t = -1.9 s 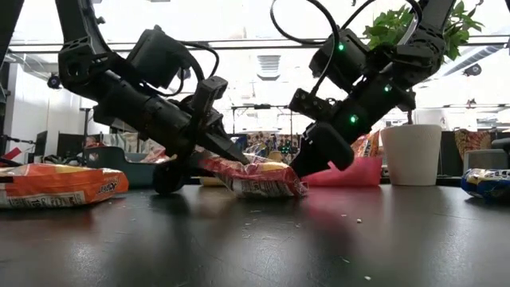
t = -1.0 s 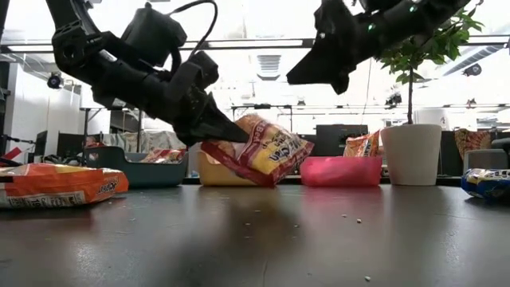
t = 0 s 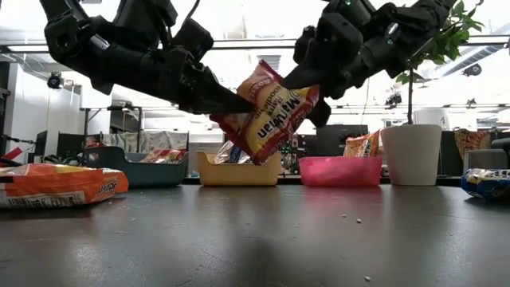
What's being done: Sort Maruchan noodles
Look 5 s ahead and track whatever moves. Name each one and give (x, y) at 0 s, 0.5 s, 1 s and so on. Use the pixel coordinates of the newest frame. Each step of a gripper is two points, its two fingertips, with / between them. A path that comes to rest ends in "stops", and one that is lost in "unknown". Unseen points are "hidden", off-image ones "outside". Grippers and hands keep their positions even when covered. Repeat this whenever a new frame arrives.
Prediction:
red ramen packet: (266, 112) (260, 116) (255, 112) (247, 101) (229, 65) (185, 98) (159, 128) (152, 127) (151, 133) (149, 140) (147, 146)
left gripper: (255, 106)/(253, 112) (245, 104)/(242, 109) (227, 84)/(224, 88) (195, 42)/(193, 46) (163, 30)/(160, 33) (142, 28)/(139, 31) (138, 26)/(135, 30) (138, 26)/(135, 30) (144, 28)/(141, 31) (150, 30)/(147, 33) (155, 32)/(153, 35)
right gripper: (277, 85)/(285, 108) (268, 91)/(275, 104) (265, 89)/(270, 98) (262, 78)/(266, 88) (241, 46)/(245, 56) (191, 83)/(195, 90) (165, 116)/(168, 120) (157, 116)/(160, 120) (164, 100)/(168, 104) (171, 83)/(176, 88) (178, 67)/(183, 73)

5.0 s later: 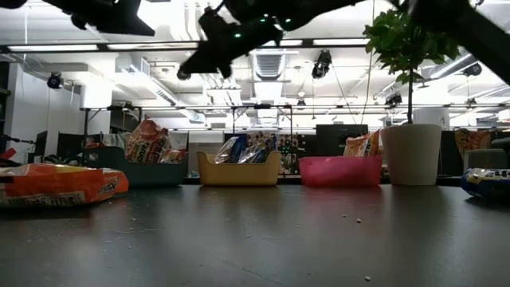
red ramen packet: (147, 146) (147, 146) (147, 146) (139, 149) (132, 151) stops
blue ramen packet: (500, 184) (500, 184) (500, 184) (500, 184) (500, 184) (500, 184) (500, 184) (500, 184) (462, 184) (404, 184) (378, 183)
left gripper: (155, 32)/(153, 35) (169, 80)/(166, 82) (166, 131)/(160, 131) (142, 140)/(136, 140) (138, 129)/(132, 130) (165, 100)/(160, 102) (192, 70)/(188, 74) (207, 53)/(204, 58) (210, 50)/(207, 55) stops
right gripper: (178, 67)/(183, 73) (228, 56)/(232, 62) (270, 40)/(273, 44) (279, 33)/(281, 38) (294, 47)/(298, 53) (331, 74)/(340, 79) (368, 101)/(382, 106) outside outside (318, 41)/(323, 46) (369, 110)/(376, 114)

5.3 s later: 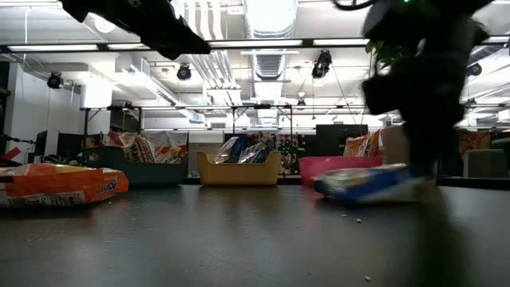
blue ramen packet: (375, 183) (211, 182) (211, 182) (211, 182) (209, 180) (206, 178) (200, 178) (203, 172) (220, 156) (243, 139) (266, 122)
left gripper: (211, 49)/(209, 53) (195, 73)/(191, 76) (182, 119)/(178, 124) (196, 168)/(192, 171) (193, 169)/(189, 173) (191, 170)/(187, 175) (193, 171)/(189, 176) (193, 150)/(189, 155) (198, 120)/(195, 123) (218, 123)/(215, 126) (238, 125)/(235, 128)
right gripper: (419, 180)/(429, 182) (270, 147)/(276, 151) (275, 152)/(280, 157) (272, 152)/(284, 167) (240, 150)/(259, 176) (213, 150)/(236, 183) (205, 155)/(224, 177) (206, 152)/(217, 163) (220, 135)/(227, 145) (243, 121)/(249, 130) (265, 107)/(271, 114)

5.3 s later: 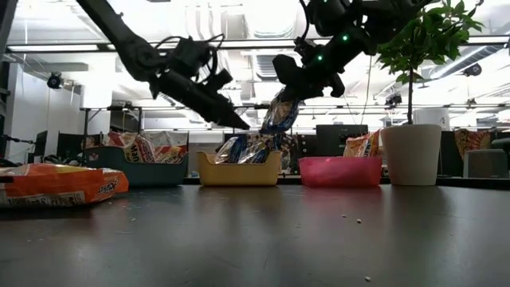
blue ramen packet: (280, 112) (268, 118) (249, 135) (240, 149) (237, 155) (237, 152) (235, 153) (233, 155) stops
blue ramen packet: (229, 154) (224, 154) (219, 154) (216, 152) (213, 151) stops
left gripper: (250, 127)/(247, 130) (237, 142)/(233, 145) (229, 138)/(225, 140) (219, 117)/(216, 120) (205, 92)/(202, 95) (194, 78)/(191, 82) (194, 77)/(190, 81) (194, 78)/(190, 81) (194, 79)/(190, 82) (194, 78)/(191, 82) (196, 72)/(194, 78)
right gripper: (279, 99)/(284, 104) (268, 105)/(274, 110) (248, 121)/(253, 126) (233, 138)/(241, 142) (227, 144)/(238, 146) (229, 123)/(242, 124) (234, 135)/(242, 137) (221, 129)/(227, 131) (211, 126)/(216, 129) (214, 125)/(219, 128) (229, 89)/(233, 92)

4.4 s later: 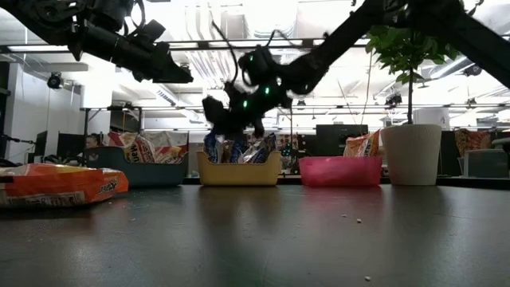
orange ramen packet: (57, 186) (57, 186) (57, 186) (57, 186) (61, 185) (273, 185) (359, 184) (287, 184) (250, 183) stops
left gripper: (194, 79)/(190, 83) (196, 77)/(193, 81) (198, 56)/(197, 67) (135, 72)/(129, 81) (53, 147)/(45, 151) (158, 143)/(151, 147) (162, 158)/(155, 162) (178, 153)/(172, 158) (178, 153)/(174, 158) (217, 126)/(213, 133) (205, 142)/(202, 148)
right gripper: (212, 134)/(218, 137) (222, 88)/(226, 92) (256, 89)/(259, 93) (256, 77)/(258, 82) (254, 73)/(257, 79) (255, 73)/(257, 79) (336, 140)/(347, 141) (310, 166)/(316, 169) (277, 132)/(282, 137) (306, 156)/(314, 164) (288, 143)/(311, 167)

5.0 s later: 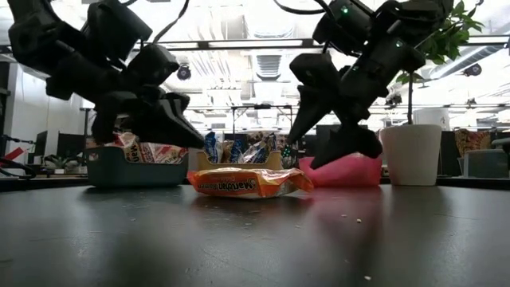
orange ramen packet: (250, 183) (246, 173) (246, 177) (245, 182) (246, 180) (247, 179) (237, 175) (232, 175) (228, 175) (229, 173) (237, 171)
left gripper: (205, 142)/(202, 148) (209, 169)/(204, 175) (205, 186)/(201, 191) (211, 157)/(207, 163) (214, 169)/(209, 175) (214, 169)/(210, 175) (214, 169)/(209, 175) (214, 169)/(209, 175) (214, 169)/(209, 175) (214, 169)/(209, 175) (214, 163)/(210, 169)
right gripper: (288, 143)/(311, 167) (279, 151)/(307, 178) (269, 149)/(295, 177) (265, 152)/(290, 177) (265, 152)/(291, 175) (265, 152)/(292, 178) (267, 151)/(294, 179) (254, 151)/(279, 180) (237, 151)/(261, 180) (241, 150)/(257, 176) (241, 149)/(257, 167)

